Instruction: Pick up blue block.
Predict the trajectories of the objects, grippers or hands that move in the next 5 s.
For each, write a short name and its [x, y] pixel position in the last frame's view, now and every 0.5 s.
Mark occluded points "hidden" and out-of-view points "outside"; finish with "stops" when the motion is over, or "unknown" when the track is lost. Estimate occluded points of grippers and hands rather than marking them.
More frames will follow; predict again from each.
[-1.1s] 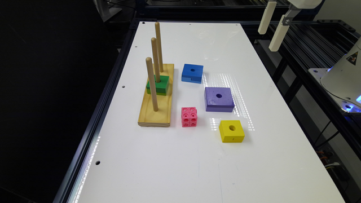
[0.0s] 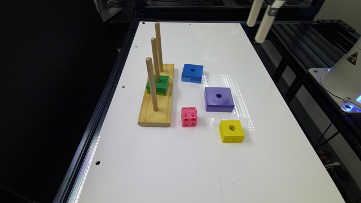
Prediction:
gripper: [250, 35] [231, 33] [212, 30] [207, 40] [201, 44] [201, 43] [200, 47] [196, 54] [193, 58] stops

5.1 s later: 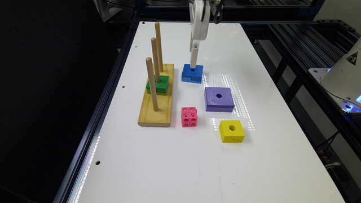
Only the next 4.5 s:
blue block with hole: [192, 73] [192, 73] [192, 73] [192, 73] [192, 73] [192, 74] [193, 74] [193, 74] [194, 64] [194, 55]
gripper: [193, 57] [193, 66] [191, 69] [191, 69] [189, 74] [187, 75] [187, 74] [187, 74] [187, 71] [188, 58]

